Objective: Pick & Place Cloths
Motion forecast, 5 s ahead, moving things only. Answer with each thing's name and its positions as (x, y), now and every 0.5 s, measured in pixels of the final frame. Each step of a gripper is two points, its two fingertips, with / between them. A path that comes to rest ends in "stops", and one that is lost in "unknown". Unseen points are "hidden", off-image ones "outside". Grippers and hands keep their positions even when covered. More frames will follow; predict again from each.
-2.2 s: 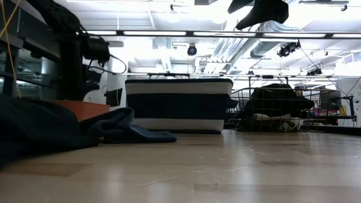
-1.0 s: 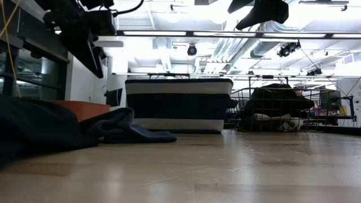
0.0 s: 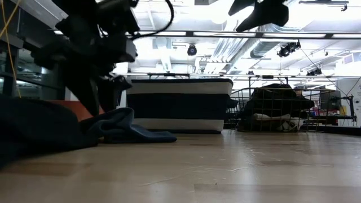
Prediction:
blue-grey cloth: (123, 127) (126, 128) (127, 118) (129, 105) (124, 78) (114, 61) (101, 69) (86, 87) (81, 93) (83, 96) (84, 100)
robot's left gripper: (110, 108)/(96, 104) (110, 121)/(100, 119) (106, 120)/(106, 120) (113, 82)/(112, 82) (109, 54)/(109, 54) (100, 42)/(100, 42) (87, 54)/(87, 54) (74, 73)/(74, 73) (74, 86)/(74, 86) (72, 101)/(72, 101) (69, 109)/(70, 111)
robot's right gripper: (229, 15)/(237, 30) (232, 27)/(240, 41) (220, 13)/(225, 30) (235, 3)/(229, 29) (262, 8)/(252, 32) (276, 14)/(266, 36) (278, 17)/(267, 38) (283, 17)/(272, 36) (284, 19)/(274, 36) stops

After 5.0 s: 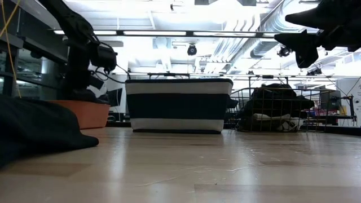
robot's left gripper: (69, 108)/(71, 110) (72, 93)/(76, 97) (102, 87)/(107, 86) (103, 97)/(109, 98) (96, 98)/(97, 98) (90, 102)/(90, 102) (88, 107)/(88, 107) (87, 93)/(91, 95) (65, 89)/(67, 90) (65, 101)/(65, 101) (74, 111)/(74, 111)

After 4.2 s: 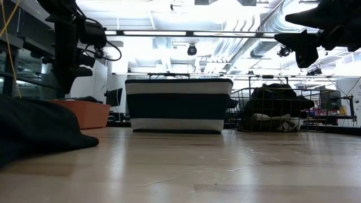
blue-grey cloth: (82, 103) (85, 103) (88, 103) stops
black cloth: (32, 129) (32, 129) (32, 129) (32, 129) (32, 129) (32, 129) (32, 129) (32, 129) (33, 130) (38, 126) (41, 102)
robot's left gripper: (66, 91)/(66, 91) (73, 111)/(73, 111) (74, 108)/(75, 108) (81, 90)/(85, 92) (89, 78)/(90, 74) (84, 58)/(76, 47) (64, 49)/(44, 36) (12, 78)/outside outside (3, 137)/outside (31, 65)/(24, 65)

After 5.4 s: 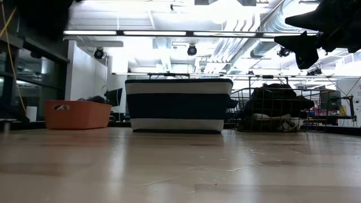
black cloth: (43, 7) hidden hidden (157, 16) hidden hidden hidden hidden hidden hidden hidden
robot's left gripper: outside outside outside (166, 4)/(166, 4) (170, 67)/(170, 68) (170, 99)/(170, 100) (175, 78)/(176, 80) (179, 57)/(182, 52) (179, 60)/(179, 49) (149, 48)/(150, 35) (111, 50)/(105, 33)

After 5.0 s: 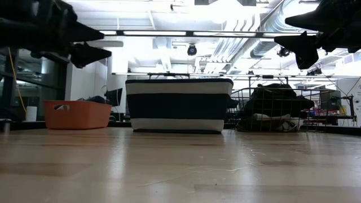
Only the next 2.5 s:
robot's left gripper: (111, 50)/(105, 33) (94, 54)/(85, 38) (92, 63)/(84, 49) (95, 59)/(87, 44) (96, 56)/(84, 42) (96, 56)/(84, 42)

